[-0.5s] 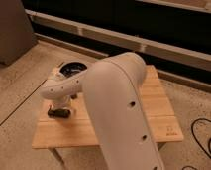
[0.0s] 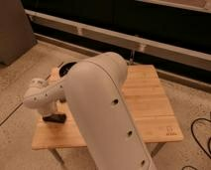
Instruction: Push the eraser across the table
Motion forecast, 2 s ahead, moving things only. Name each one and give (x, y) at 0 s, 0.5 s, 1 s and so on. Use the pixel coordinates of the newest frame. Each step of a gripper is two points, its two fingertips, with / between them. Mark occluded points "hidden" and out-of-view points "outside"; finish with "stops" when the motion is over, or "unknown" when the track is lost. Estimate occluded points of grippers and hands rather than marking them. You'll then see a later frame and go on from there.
robot gripper: (57, 110)/(55, 108) (54, 112)/(52, 109) (35, 121)/(32, 117) (21, 126)/(17, 123) outside

